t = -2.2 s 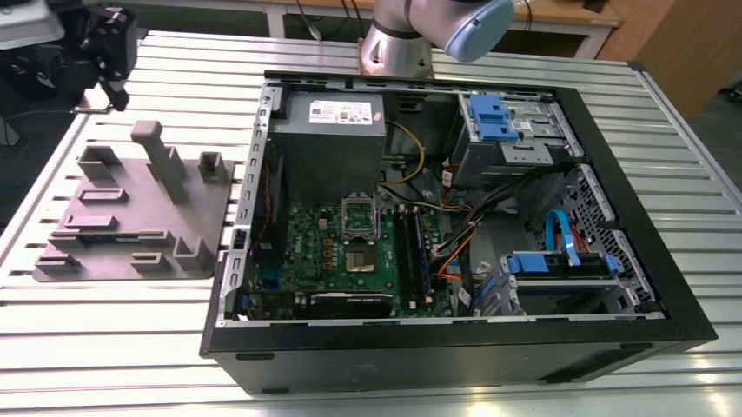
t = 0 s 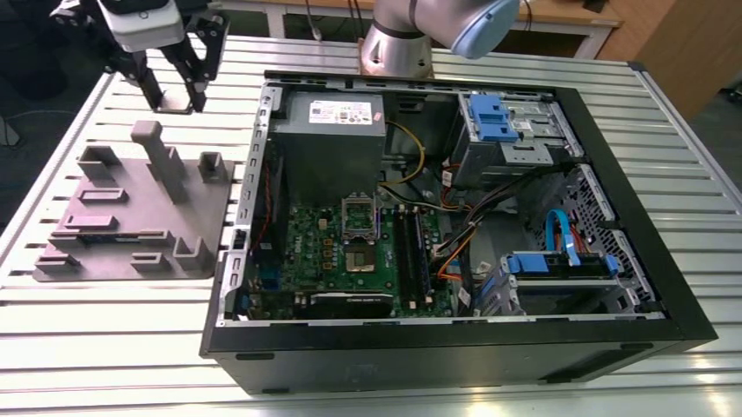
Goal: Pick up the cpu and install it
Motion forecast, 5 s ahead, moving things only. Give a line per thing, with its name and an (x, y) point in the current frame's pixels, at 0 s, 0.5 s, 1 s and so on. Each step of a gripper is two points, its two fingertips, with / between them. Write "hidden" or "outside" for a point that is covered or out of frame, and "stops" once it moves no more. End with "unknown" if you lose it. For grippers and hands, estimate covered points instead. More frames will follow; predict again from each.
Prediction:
square silver CPU: (175, 102) (190, 101) (206, 100) (221, 99) (237, 99) (257, 98) (280, 100) (304, 102) (323, 104) (333, 109) (337, 116)
gripper: (200, 112)/(163, 110) (202, 106)/(164, 103) (220, 106)/(183, 104) (241, 107)/(203, 105) (261, 108)/(224, 105) (281, 109)/(244, 106) (302, 110)/(266, 107) (323, 111)/(287, 108) (344, 111)/(308, 109) (355, 112)/(319, 110) (359, 117)/(324, 114)

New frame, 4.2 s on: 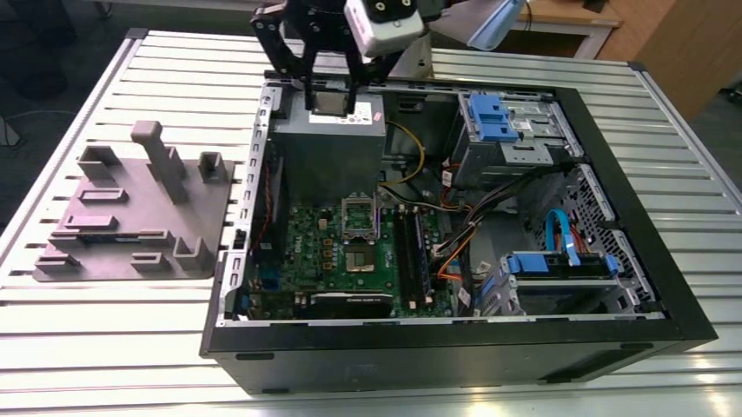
square silver CPU: (330, 104) (335, 112) (339, 119) (344, 127) (356, 137) (366, 144) (375, 148) (381, 152) stops
gripper: (349, 111)/(313, 109) (357, 113)/(322, 111) (360, 121)/(325, 119) (363, 134)/(327, 132) (373, 143)/(338, 141) (386, 151)/(352, 149) (396, 156)/(362, 154) (400, 157)/(366, 155) stops

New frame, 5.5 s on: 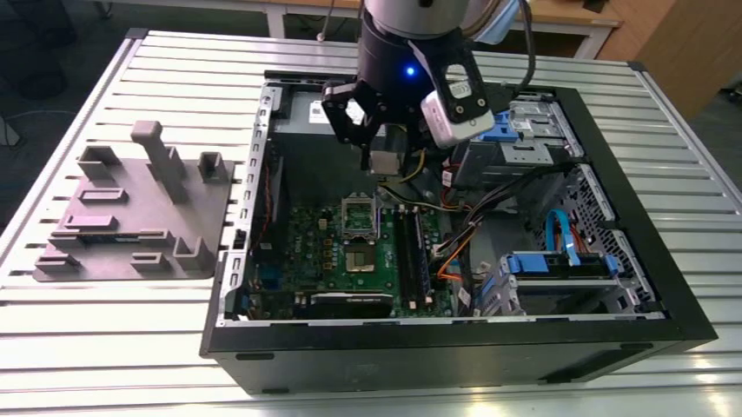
square silver CPU: (384, 163) (385, 172) (384, 180) (383, 188) (383, 202) (382, 210) (381, 215) (379, 219) (375, 224) (371, 228) (368, 233)
gripper: (402, 170)/(369, 168) (403, 178)/(370, 176) (402, 185)/(369, 183) (400, 192)/(368, 192) (400, 207)/(368, 206) (400, 216)/(367, 215) (399, 220)/(367, 220) (397, 224)/(365, 224) (394, 228)/(363, 228) (387, 232)/(356, 232) (386, 236)/(356, 236)

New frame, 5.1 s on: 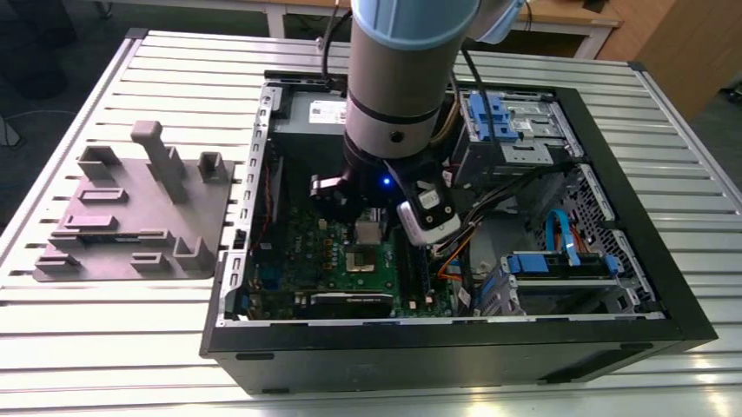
square silver CPU: (368, 234) (367, 238) (366, 242) (365, 246) (363, 249) (362, 251) stops
gripper: (386, 237)/(356, 237) (385, 241)/(355, 241) (384, 244)/(354, 244) (383, 249)/(354, 249) (381, 251)/(353, 251) (379, 254)/(351, 254) stops

